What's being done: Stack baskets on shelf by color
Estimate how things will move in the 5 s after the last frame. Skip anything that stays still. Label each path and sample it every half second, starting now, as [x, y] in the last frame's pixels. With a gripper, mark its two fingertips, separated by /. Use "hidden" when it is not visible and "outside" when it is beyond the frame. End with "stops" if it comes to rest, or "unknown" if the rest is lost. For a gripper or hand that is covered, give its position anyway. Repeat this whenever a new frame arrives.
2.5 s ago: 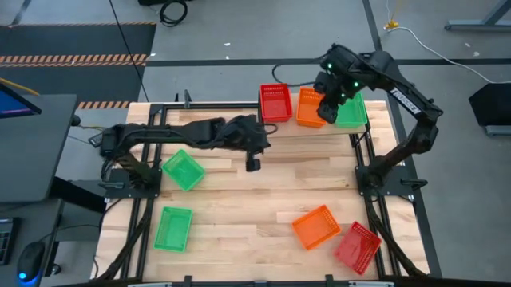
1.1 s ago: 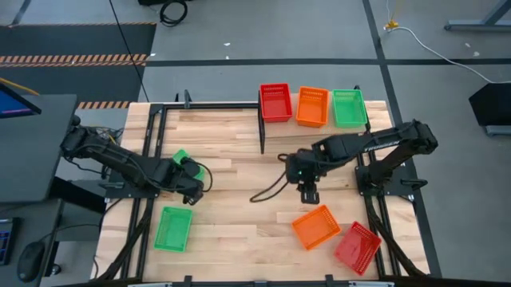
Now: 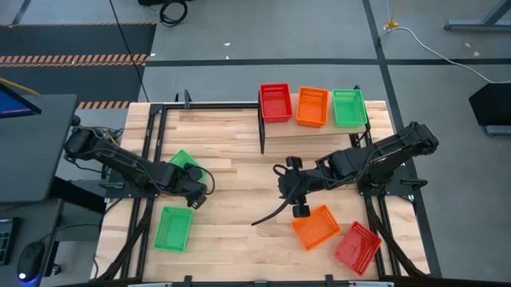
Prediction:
green plastic basket: [185, 169] [195, 169] [232, 171] [236, 172] [245, 171] [257, 172] [262, 173] [265, 173] [259, 172] [255, 168] [254, 167]
robot's left gripper: [190, 186]/[195, 192] [206, 185]/[208, 187] [237, 190]/[237, 190] [237, 193]/[237, 193] [243, 191]/[243, 191] [257, 192]/[257, 192] [262, 191]/[262, 194] [254, 185]/[254, 191] [243, 179]/[243, 185] [234, 170]/[235, 176] [225, 163]/[226, 167]
robot's right gripper: [280, 198]/[279, 187] [280, 197]/[278, 187] [279, 198]/[278, 188] [274, 193]/[273, 183] [273, 185]/[273, 175] [287, 192]/[287, 182] [285, 195]/[285, 185] [283, 199]/[282, 189] [282, 193]/[283, 183] [271, 188]/[273, 178] [250, 184]/[252, 176]

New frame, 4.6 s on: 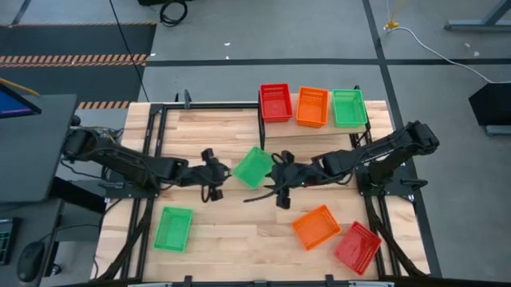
green plastic basket: [254, 167] [254, 167] [254, 166] [252, 167] [260, 159] [288, 139] [326, 110] [345, 96] [349, 99] [348, 102] [347, 105]
robot's left gripper: [230, 170]/[231, 175] [224, 161]/[226, 165] [223, 159]/[225, 164] [223, 160]/[224, 164] [223, 160]/[224, 164] [223, 161]/[224, 165] [223, 162]/[224, 166] [223, 164]/[224, 167] [223, 167]/[224, 171] stops
robot's right gripper: [264, 187]/[266, 177] [246, 186]/[248, 177] [244, 189]/[246, 180] [249, 187]/[250, 183] [260, 189]/[260, 189] [290, 157]/[290, 157] [333, 132]/[333, 131] [347, 118]/[347, 118] [354, 115]/[354, 115] [356, 121]/[356, 121] [352, 119]/[351, 117]

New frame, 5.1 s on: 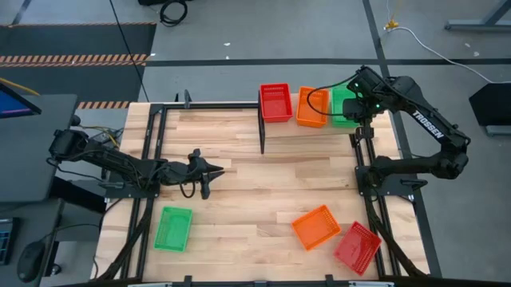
orange plastic basket: [316, 227] [316, 227] [316, 227] [316, 227] [316, 227] [316, 227] [316, 227] [315, 227] [314, 226] [312, 223] [311, 218]
robot's left gripper: [223, 169]/[224, 172] [223, 169]/[224, 172] [223, 169]/[224, 172] [223, 169]/[224, 172] [223, 169]/[224, 172] [223, 173]/[224, 176] [223, 181]/[223, 184] [222, 190]/[222, 193] stops
robot's right gripper: [351, 119]/[351, 117] [351, 121]/[352, 114] [354, 127]/[355, 120] [343, 139]/[345, 134] [321, 165]/[321, 159] [315, 200]/[317, 194] [311, 232]/[315, 226] [304, 247]/[308, 241] [301, 242]/[307, 237] [298, 242]/[303, 237] [304, 238]/[305, 236]

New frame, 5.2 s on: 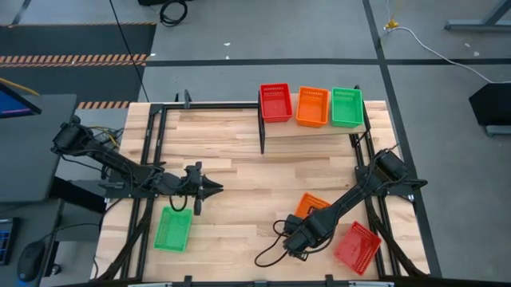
orange plastic basket: [311, 216] [311, 190] [307, 139] [309, 126] [312, 113] [313, 105] stops
robot's left gripper: [223, 187]/[223, 190] [223, 187]/[223, 190] [223, 187]/[223, 190] [224, 184]/[224, 187] [225, 176]/[225, 179] [225, 172]/[225, 175] [225, 173]/[225, 175] [224, 174]/[225, 177] [224, 174]/[225, 177] [225, 193]/[225, 195] [212, 226]/[211, 228]
robot's right gripper: [304, 237]/[304, 236] [310, 211]/[311, 211] [301, 164]/[301, 164] [308, 130]/[308, 129] [315, 113]/[315, 113] [311, 116]/[312, 115] [311, 123]/[313, 117] [310, 124]/[313, 118] [313, 124]/[317, 118] [312, 173]/[315, 167] [329, 233]/[333, 226]

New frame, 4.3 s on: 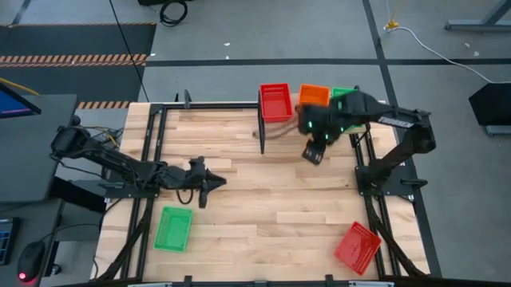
robot's left gripper: [226, 180]/[226, 183] [217, 217]/[217, 219] [212, 228]/[212, 230] [213, 226]/[213, 228] [214, 226]/[213, 228] [215, 223]/[215, 224] stops
robot's right gripper: [309, 151]/[313, 145] [320, 211]/[324, 204] [339, 257]/[343, 250] [340, 272]/[345, 267] [341, 271]/[346, 265] [338, 271]/[343, 266] [336, 266]/[337, 265] [315, 243]/[315, 243] [296, 223]/[296, 223] [328, 252]/[332, 245] [345, 265]/[353, 256]

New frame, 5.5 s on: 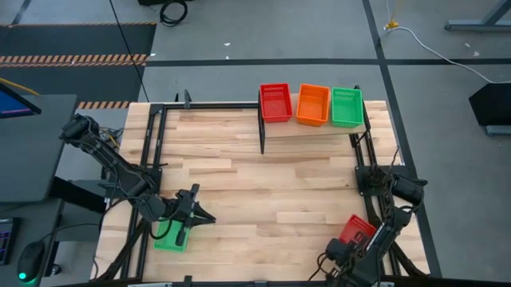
red plastic basket: [356, 241] [342, 222] [288, 172] [276, 121] [276, 99] [277, 97] [277, 101] [277, 104] stops
robot's left gripper: [216, 220]/[215, 222] [216, 219]/[216, 222] [216, 219]/[216, 222] [216, 219]/[216, 221] [217, 217]/[217, 219] [222, 207]/[221, 209] [219, 211]/[219, 213] stops
robot's right gripper: [348, 258]/[353, 250] [335, 241]/[335, 241] [284, 196]/[284, 196] [270, 140]/[270, 139] [279, 112]/[279, 111] [278, 114]/[278, 114] [280, 119]/[280, 117] [280, 121]/[279, 116] [275, 131]/[275, 126] [278, 128]/[278, 123] [278, 125]/[278, 125]

